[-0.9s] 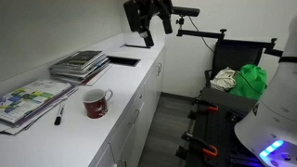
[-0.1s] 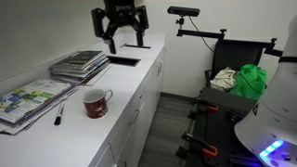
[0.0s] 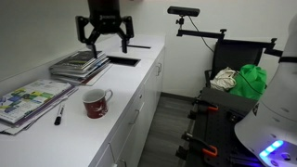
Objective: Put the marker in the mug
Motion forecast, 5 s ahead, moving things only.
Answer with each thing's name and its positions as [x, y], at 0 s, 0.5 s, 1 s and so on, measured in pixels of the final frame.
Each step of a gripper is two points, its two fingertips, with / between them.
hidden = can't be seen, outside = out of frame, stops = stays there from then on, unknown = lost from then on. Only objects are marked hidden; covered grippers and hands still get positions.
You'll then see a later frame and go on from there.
white marker with black cap: [60, 114] [60, 114] [60, 114] [60, 114] [60, 114] [60, 114] [58, 114] [57, 109] [53, 92] [60, 84] [64, 81]
gripper: [124, 52]/[97, 57] [85, 74]/[55, 76] [73, 94]/[45, 99] [69, 103]/[43, 109] [72, 108]/[49, 114] [64, 113]/[53, 116] [61, 115]/[56, 116] [60, 111]/[55, 112] [54, 93]/[49, 95] [64, 84]/[60, 86] [73, 85]/[71, 86]

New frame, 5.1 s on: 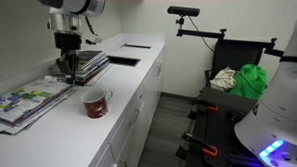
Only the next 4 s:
white marker with black cap: [65, 81] [59, 77] [53, 73] [55, 68] [65, 65] [69, 67] [73, 73] [80, 82] [85, 89]
gripper: [72, 82]/[70, 84] [66, 76]/[65, 76] [62, 77]/[61, 77] [59, 71]/[60, 71] [71, 71]/[74, 70] [70, 76]/[73, 75] [75, 80]/[77, 79] [82, 86]/[84, 86] [84, 89]/[88, 88]

